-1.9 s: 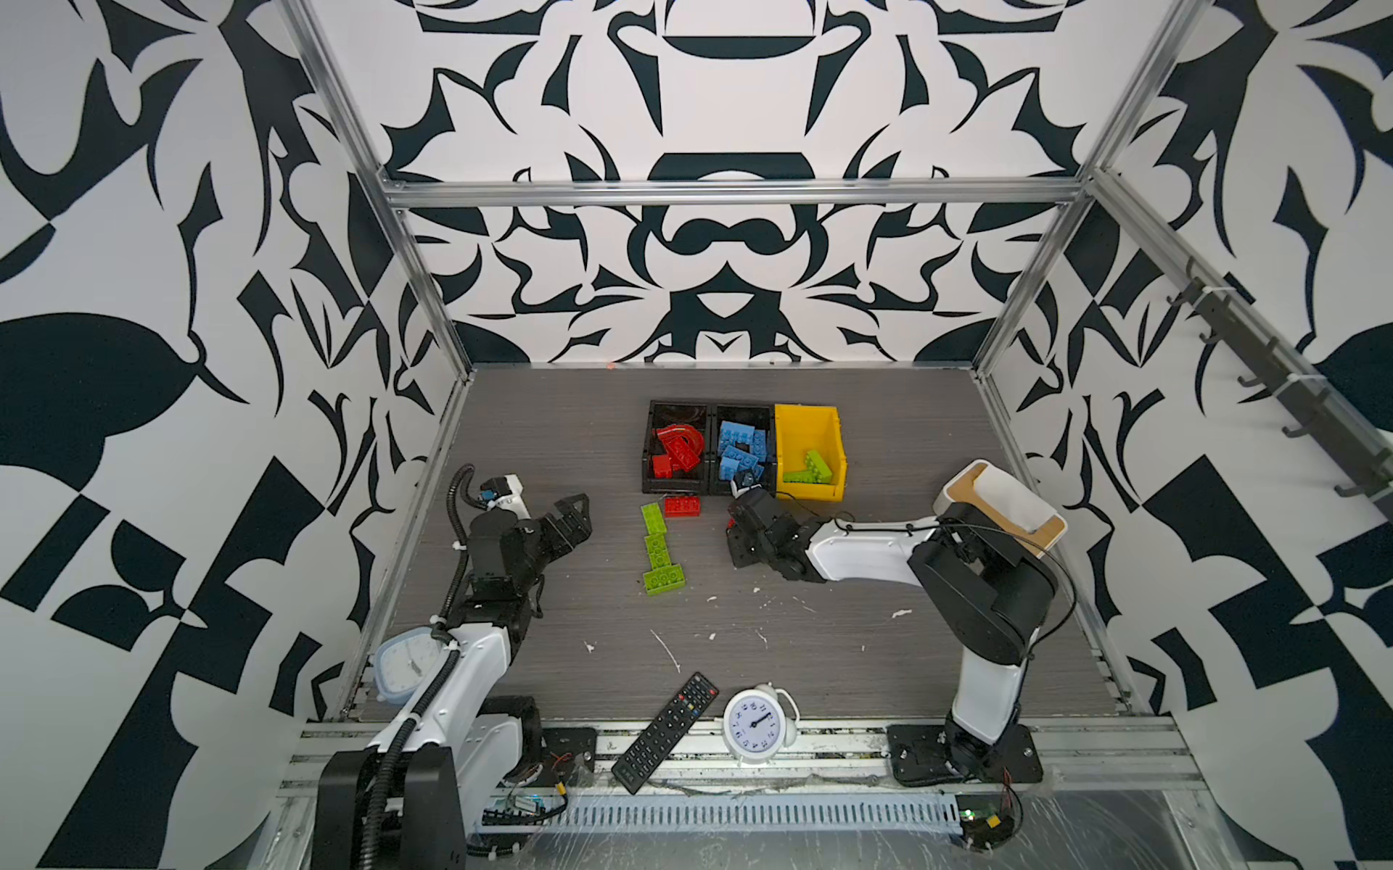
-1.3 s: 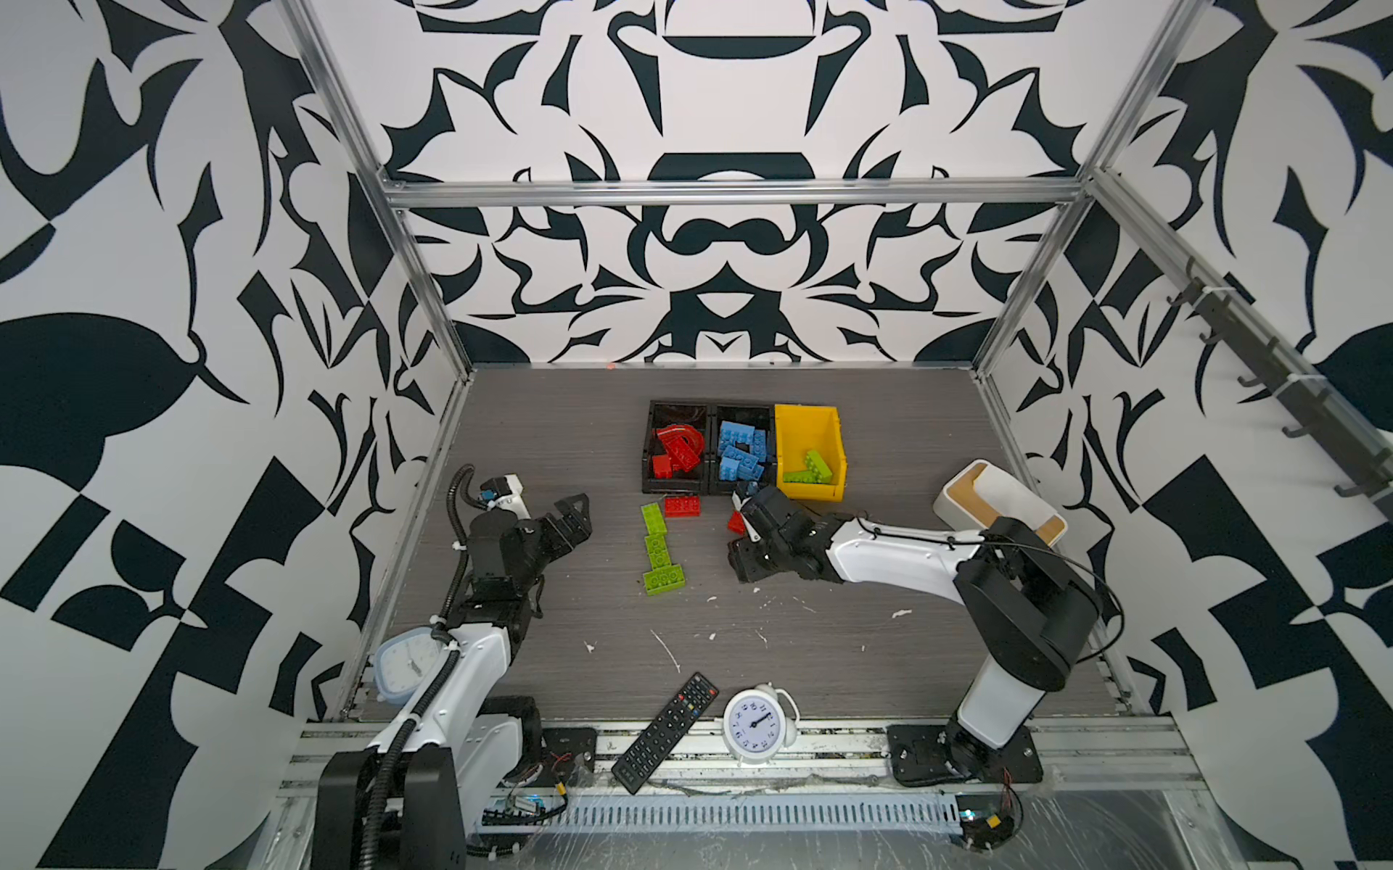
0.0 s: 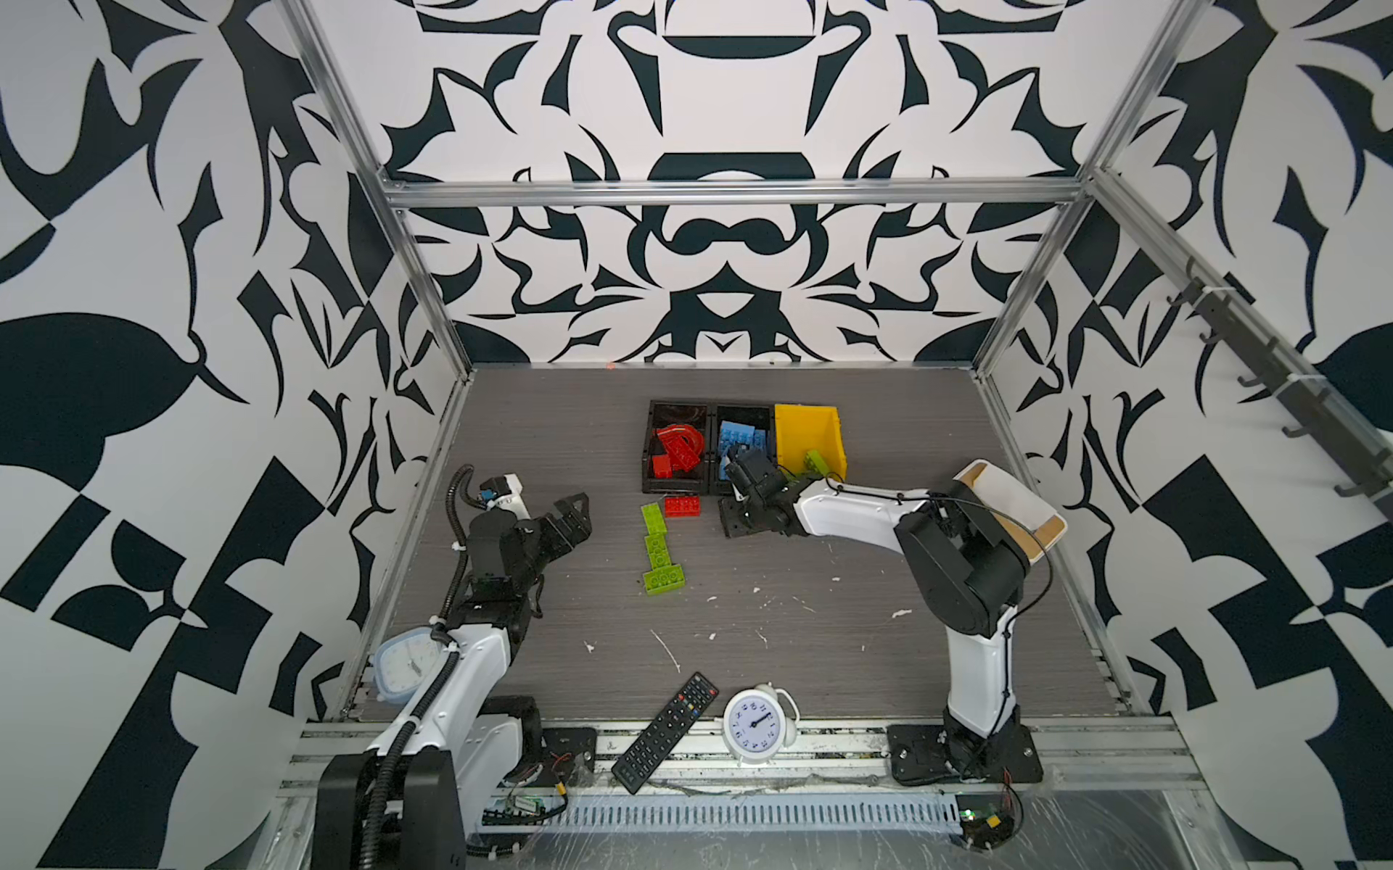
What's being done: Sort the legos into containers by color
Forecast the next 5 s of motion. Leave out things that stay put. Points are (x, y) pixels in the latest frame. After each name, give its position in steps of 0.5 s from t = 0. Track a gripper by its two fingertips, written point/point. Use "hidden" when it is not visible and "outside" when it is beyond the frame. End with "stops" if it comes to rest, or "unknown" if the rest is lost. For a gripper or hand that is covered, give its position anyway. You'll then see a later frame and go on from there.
small red lego brick: hidden hidden (707, 496) (671, 439) (668, 424) hidden (677, 437) stops
robot's right gripper: (722, 520)/(749, 513) (734, 528)/(750, 523) (707, 511)/(723, 504) (666, 450)/(682, 445) (661, 437)/(682, 432) (654, 472)/(691, 457) (668, 552)/(709, 530) (677, 534)/(717, 520) (667, 524)/(706, 511) stops

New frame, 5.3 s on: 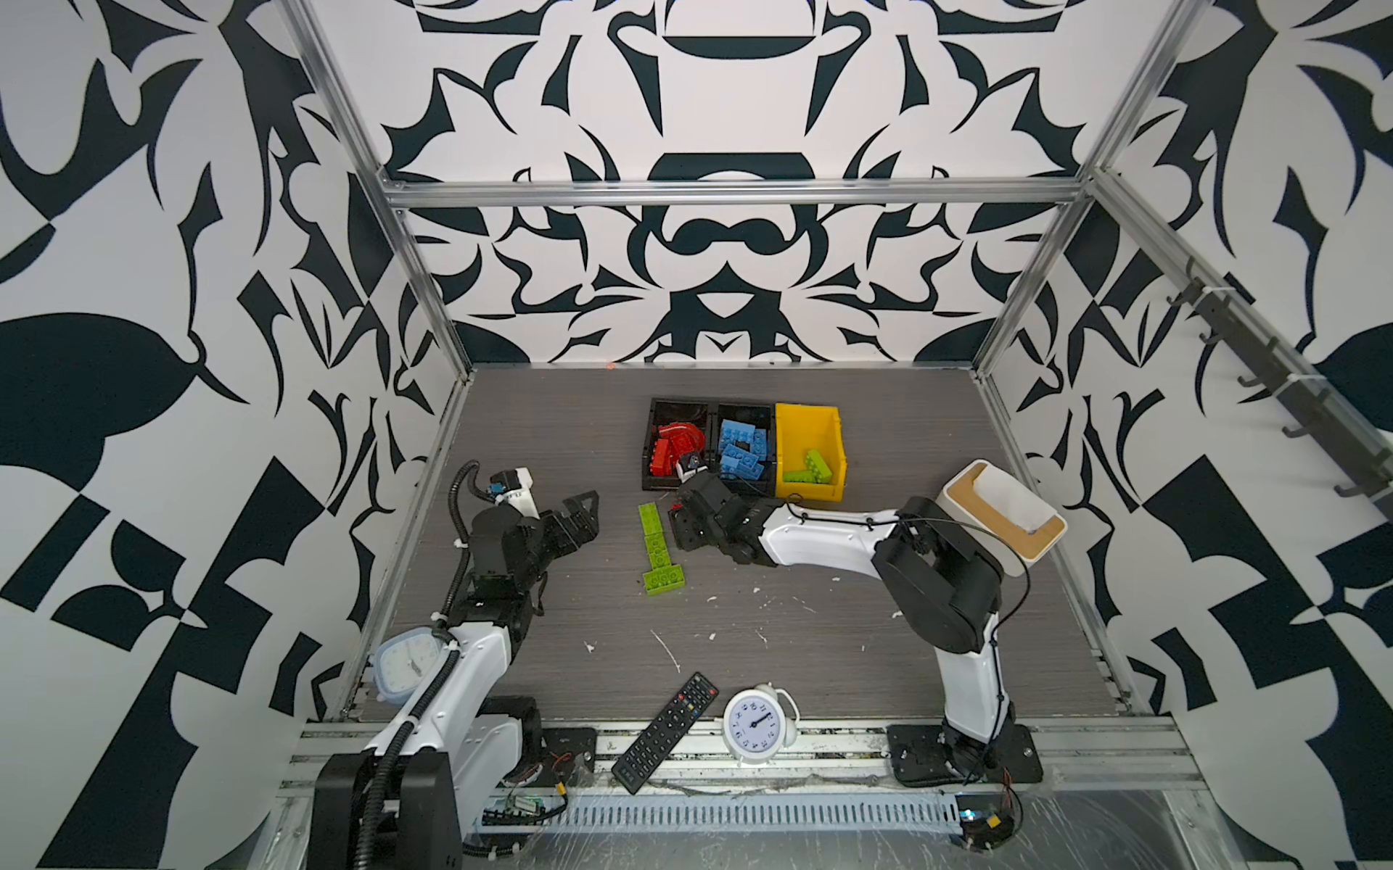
red lego brick: (681, 505) (675, 465) (670, 433) hidden (675, 444) stops
green lego brick: (657, 550) (657, 550) (657, 550) (657, 550) (657, 550) (657, 550) (657, 550) (657, 550) (663, 542) (668, 533) (706, 508)
robot's right gripper: (674, 519)/(706, 508) (657, 482)/(690, 470) (657, 444)/(688, 436) (654, 457)/(692, 444) (673, 505)/(708, 486) (672, 547)/(703, 526) (653, 568)/(682, 548) (643, 559)/(671, 542) (649, 557)/(668, 545) (658, 553)/(673, 543) (712, 508)/(729, 500)

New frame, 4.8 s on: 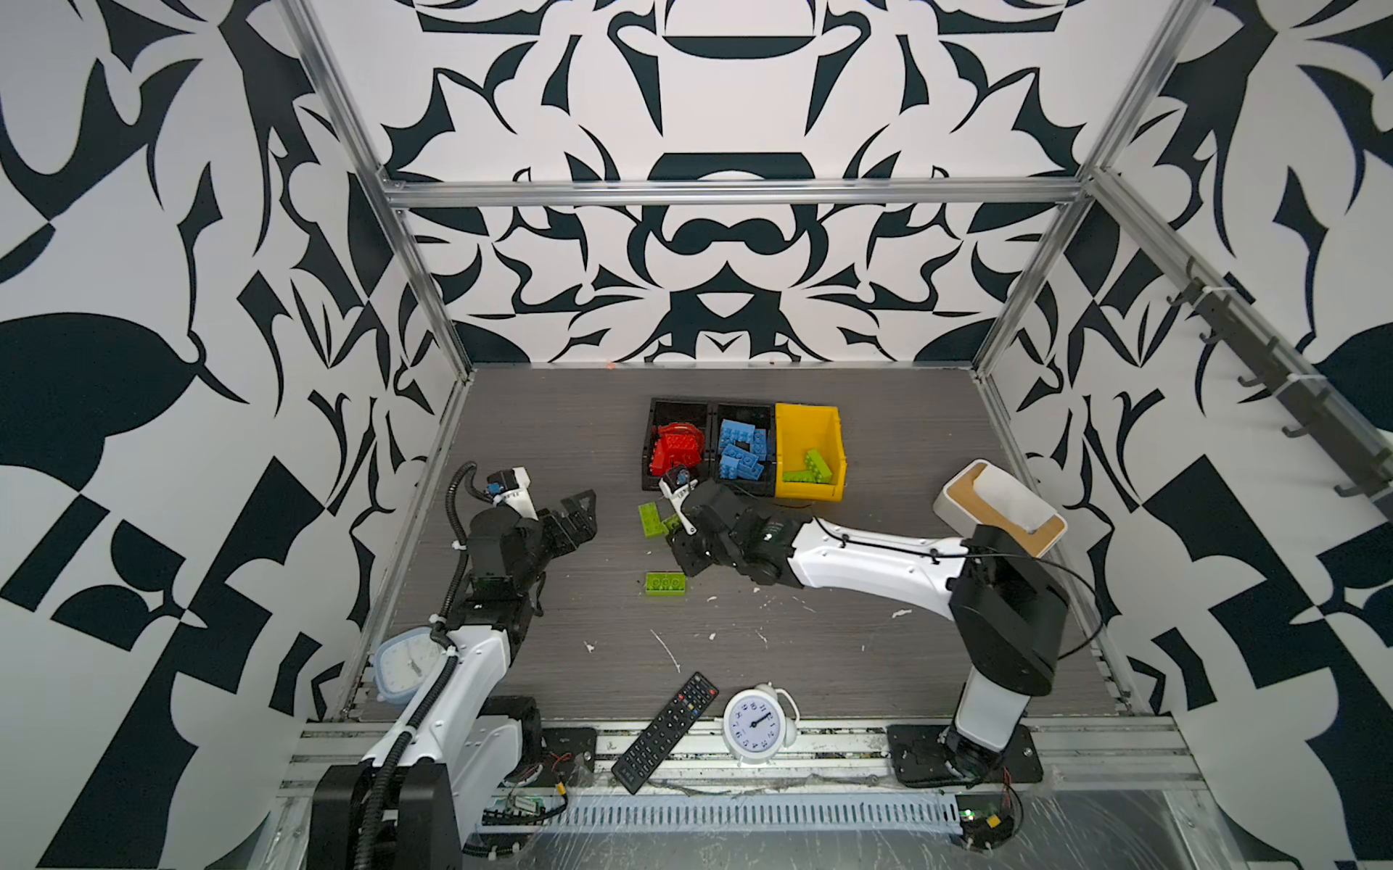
green lego brick: (670, 529) (742, 492) (810, 463) hidden hidden (799, 465) (799, 465) (799, 465) (799, 465) hidden hidden
green lego brick: (666, 583) (666, 583) (666, 583) (666, 583) (666, 583) (666, 583) (666, 583) (662, 581) (660, 575) (712, 494) (791, 446)
robot's left gripper: (548, 511)/(593, 494) (563, 511)/(607, 495) (582, 508)/(625, 496) (581, 503)/(624, 493) (566, 505)/(611, 490) (556, 513)/(599, 493) stops
robot's right gripper: (670, 538)/(686, 528) (778, 480)/(795, 476) (797, 470)/(813, 469) (784, 464)/(818, 460) (737, 503)/(766, 478) (665, 586)/(683, 551) (653, 602)/(669, 566) (655, 600)/(669, 569) (660, 591)/(667, 574) (705, 519)/(716, 507) (787, 451)/(803, 447)

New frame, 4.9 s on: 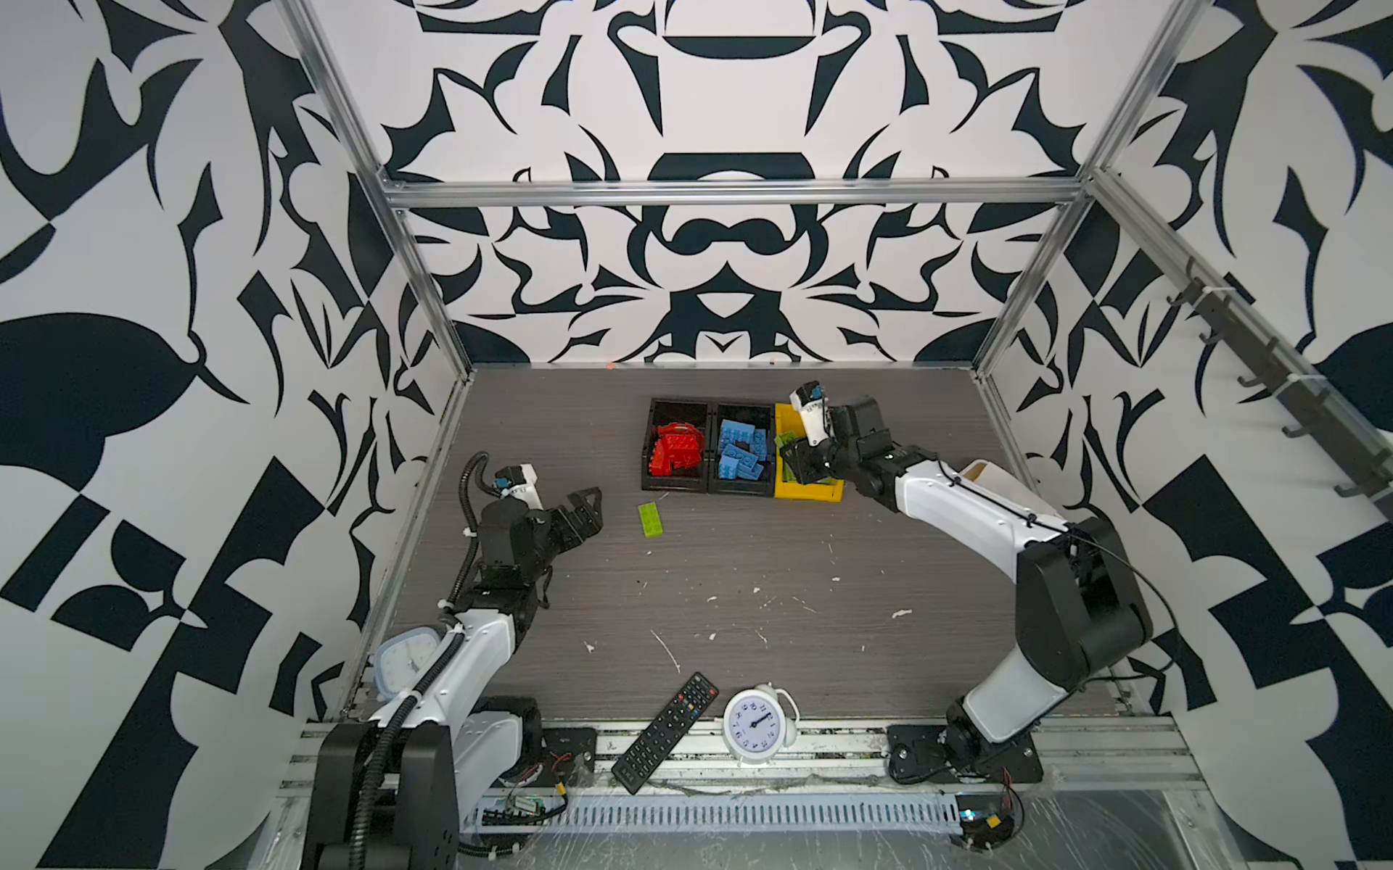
green lego brick: (651, 520) (651, 520) (651, 520) (651, 520) (651, 520) (651, 520) (651, 520) (655, 510) (750, 443) (810, 435) (805, 449)
robot's right gripper: (781, 453)/(796, 448) (790, 449)/(816, 445) (736, 471)/(767, 459) (680, 508)/(711, 490) (642, 531)/(671, 512) (642, 531)/(669, 514) (649, 526)/(663, 517) (653, 528)/(666, 518) (754, 453)/(770, 447) (805, 447)/(820, 446) (794, 446)/(821, 445)

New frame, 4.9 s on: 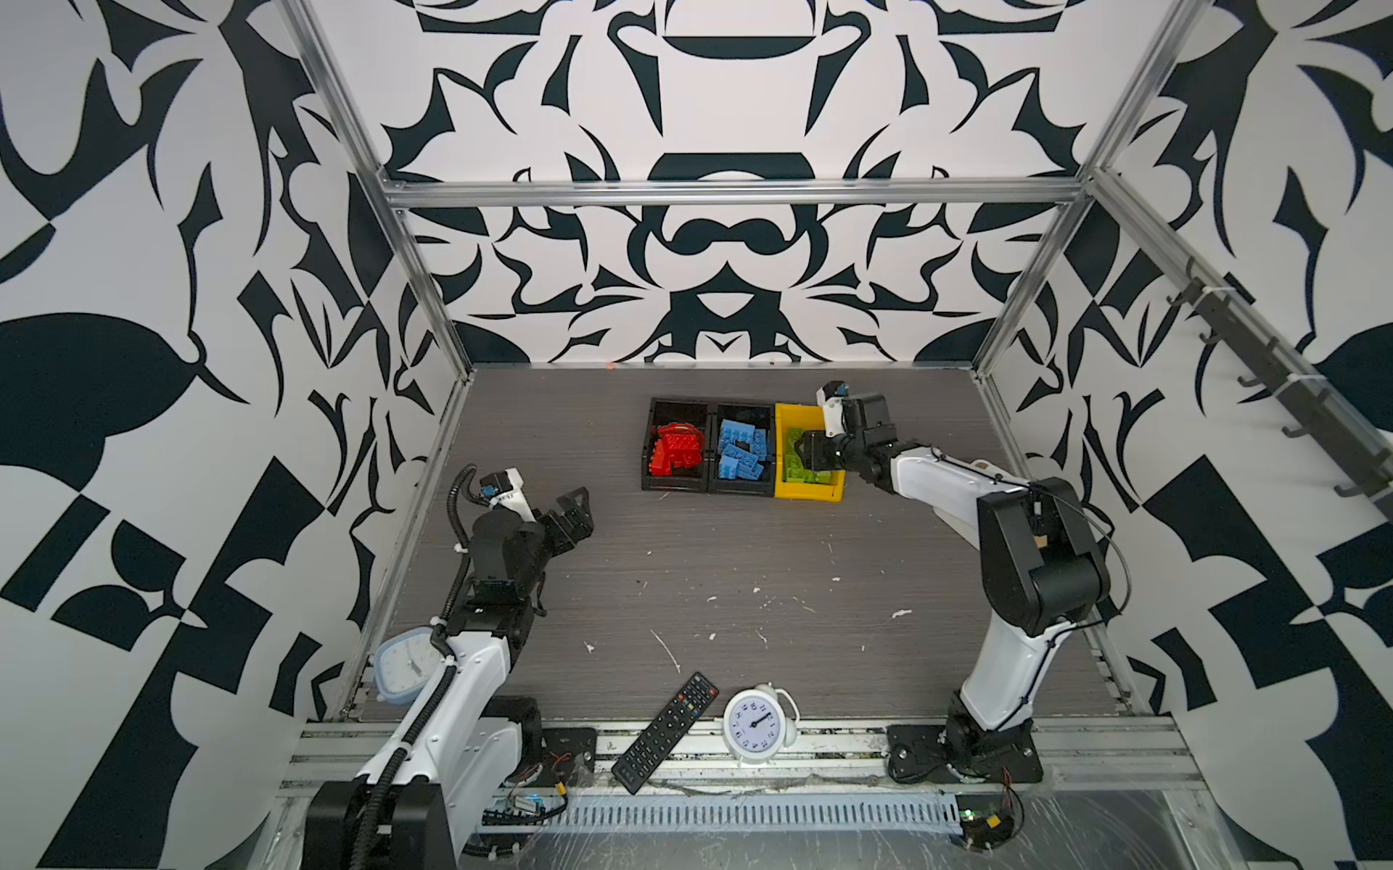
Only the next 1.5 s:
robot's left gripper: (538, 511)/(585, 491) (509, 509)/(564, 490) (506, 515)/(563, 504) (521, 486)/(577, 482)
robot's right gripper: (796, 447)/(819, 446) (844, 436)/(886, 435) (897, 499)/(956, 503) (883, 507)/(936, 510)

